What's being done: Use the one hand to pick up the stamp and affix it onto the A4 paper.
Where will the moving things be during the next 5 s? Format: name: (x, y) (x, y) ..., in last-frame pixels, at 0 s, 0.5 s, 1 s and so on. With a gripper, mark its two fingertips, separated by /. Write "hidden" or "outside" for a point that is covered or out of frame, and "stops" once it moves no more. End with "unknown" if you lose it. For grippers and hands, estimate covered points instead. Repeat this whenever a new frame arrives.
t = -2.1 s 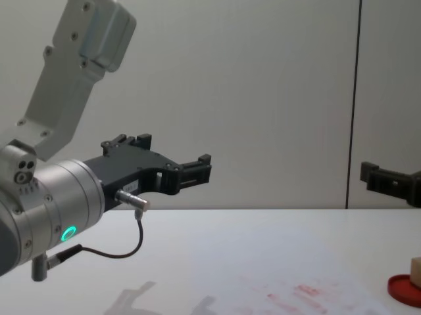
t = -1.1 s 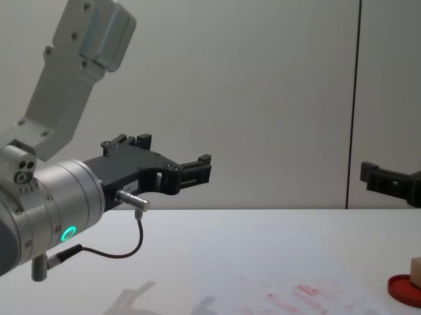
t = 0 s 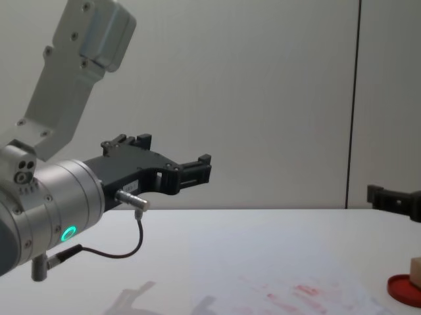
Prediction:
wooden stamp: (420, 275) (420, 275) (420, 275) (420, 275) (420, 275) (420, 274) (418, 274) (416, 277) (413, 270) (401, 225) (366, 212)
round red ink pad: (411, 291) (411, 291) (411, 291) (411, 291) (411, 290) (411, 289) (410, 289) (408, 291) (405, 286) stops
right gripper: (372, 194)/(420, 188) (388, 215)/(420, 209) (404, 237)/(420, 231) (411, 255)/(420, 249) (414, 263)/(420, 258) (414, 263)/(420, 260) (411, 264)/(420, 262) (406, 267)/(420, 265) (402, 258)/(420, 256) (389, 212)/(408, 210) (354, 200)/(372, 198)

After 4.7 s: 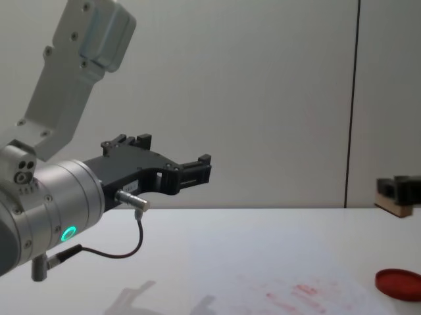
wooden stamp: (394, 199) (348, 221) (313, 242) (297, 256) (297, 249) (297, 243) (304, 223) (320, 182) (343, 176) (375, 221) (399, 262)
right gripper: (382, 186)/(400, 184) (336, 210)/(353, 207) (302, 231)/(317, 228) (286, 245)/(301, 242) (286, 239)/(302, 236) (287, 233)/(302, 230) (294, 212)/(310, 210) (311, 171)/(327, 169) (333, 164)/(350, 162) (364, 210)/(381, 208) (387, 249)/(405, 247)

